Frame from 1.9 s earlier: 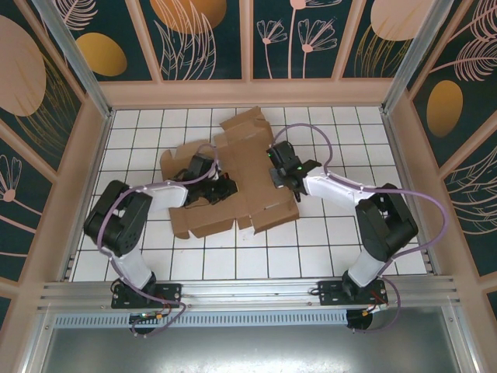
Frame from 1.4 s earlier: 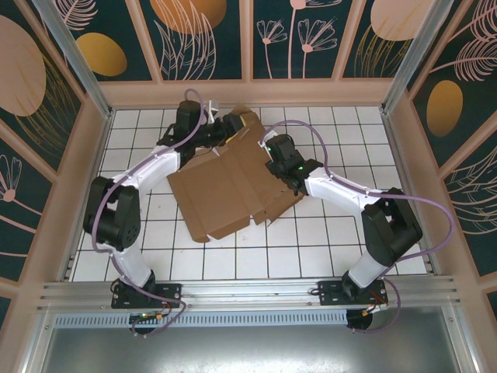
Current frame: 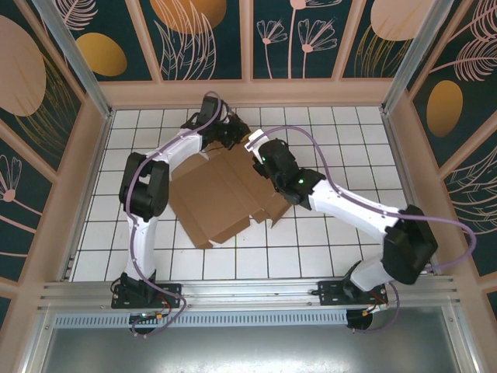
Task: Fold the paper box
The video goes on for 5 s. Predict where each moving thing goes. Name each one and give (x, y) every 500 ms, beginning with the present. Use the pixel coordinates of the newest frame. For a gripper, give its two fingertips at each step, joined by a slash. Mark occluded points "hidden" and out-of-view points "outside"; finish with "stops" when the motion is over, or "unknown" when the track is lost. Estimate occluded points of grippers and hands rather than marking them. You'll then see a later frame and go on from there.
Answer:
brown cardboard box: (224, 180) (226, 183) (228, 183) (229, 182) (230, 182) stops
robot's left gripper: (249, 133)/(249, 133) (236, 131)/(236, 131) (224, 126)/(224, 126) (221, 130)/(221, 130) (218, 130)/(218, 130) (209, 135)/(209, 135) (213, 144)/(213, 144) (209, 146)/(209, 146) stops
robot's right gripper: (262, 152)/(272, 144) (240, 203)/(240, 202) (256, 200)/(256, 200) (286, 186)/(287, 186) (246, 193)/(249, 191) (246, 211)/(249, 209) (268, 207)/(272, 205) (271, 169)/(281, 168) (274, 143)/(288, 149) (261, 148)/(272, 156) (264, 144)/(275, 152)

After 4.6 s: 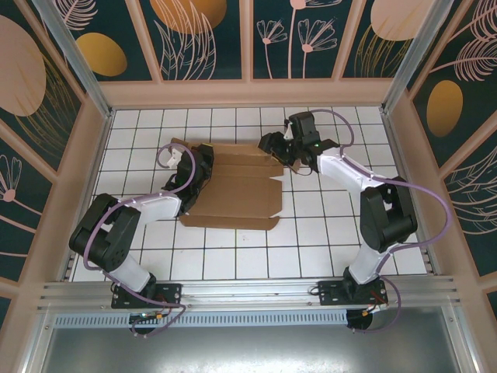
brown cardboard box: (234, 184) (234, 184) (234, 184) (234, 183) (233, 183) (232, 183) (231, 183) (231, 183) (224, 183) (221, 185) (221, 187)
robot's right gripper: (260, 146)/(269, 153) (272, 147)/(282, 153) (284, 180)/(285, 180) (287, 168)/(287, 168) (277, 164)/(277, 164) (263, 172)/(263, 172) (298, 148)/(299, 148) (302, 140)/(307, 140) (272, 160)/(276, 157) (264, 165)/(269, 161) (266, 173)/(273, 166)

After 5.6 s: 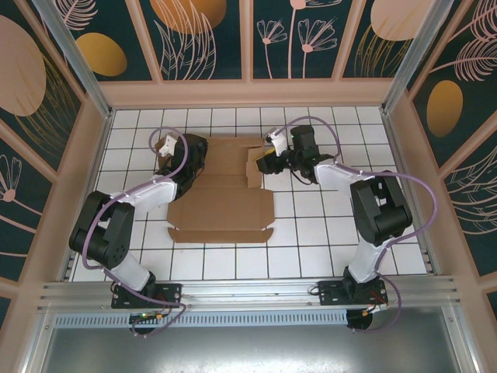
brown cardboard box: (220, 189) (221, 185) (223, 182) (226, 178) (225, 179) (224, 179) (224, 178) (225, 178) (228, 177) stops
robot's right gripper: (256, 162)/(264, 155) (267, 166)/(278, 160) (268, 166)/(278, 160) (264, 159)/(275, 153) (262, 163)/(276, 155) (271, 158)/(285, 148) (263, 159)/(275, 148) (264, 153)/(272, 148) (267, 150)/(273, 147) (268, 142)/(269, 142) (267, 139)/(268, 139)

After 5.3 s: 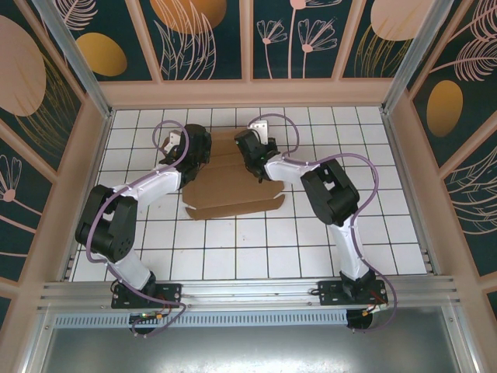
brown cardboard box: (228, 173) (229, 175) (230, 175) (231, 176) (236, 178) (242, 179) (244, 182) (243, 186) stops
robot's left gripper: (205, 137)/(205, 137) (209, 138)/(209, 137) (209, 139)/(210, 137) (209, 139)/(210, 137) (209, 146)/(212, 135) (186, 163)/(194, 154) (170, 143)/(182, 137) (192, 155)/(204, 149) (196, 154)/(209, 149) (196, 145)/(207, 139) (196, 151)/(207, 145)
robot's right gripper: (268, 140)/(270, 140) (264, 150)/(283, 145) (284, 143)/(300, 139) (264, 153)/(276, 147) (275, 145)/(275, 145) (289, 151)/(289, 151) (286, 155)/(286, 155) (288, 163)/(288, 163) stops

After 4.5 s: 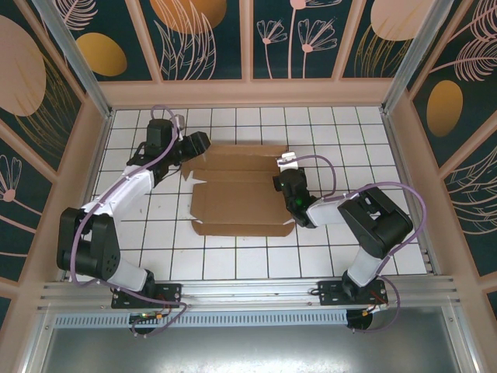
robot's left gripper: (196, 145)/(207, 139) (196, 151)/(207, 145) (209, 151)/(212, 148) (209, 149)/(212, 145) (198, 153)/(198, 153) (201, 171)/(201, 171) (194, 170)/(201, 166) (187, 169)/(196, 165) (195, 168)/(203, 164) (216, 168)/(222, 164) (210, 163)/(218, 159)

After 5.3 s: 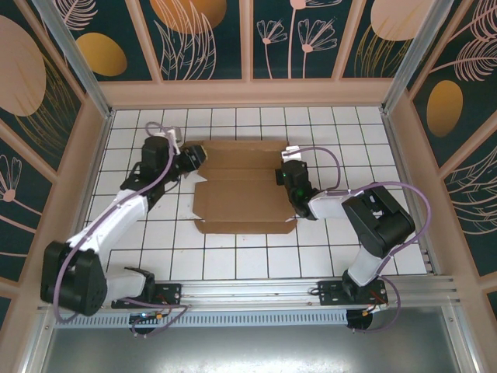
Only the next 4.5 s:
robot's left gripper: (196, 153)/(203, 150) (166, 158)/(172, 156) (182, 159)/(190, 158) (196, 160)/(205, 160) (192, 155)/(201, 156) (191, 157)/(200, 158) (200, 155)/(208, 157) (201, 154)/(207, 156) (191, 148)/(199, 151) (192, 158)/(202, 162)

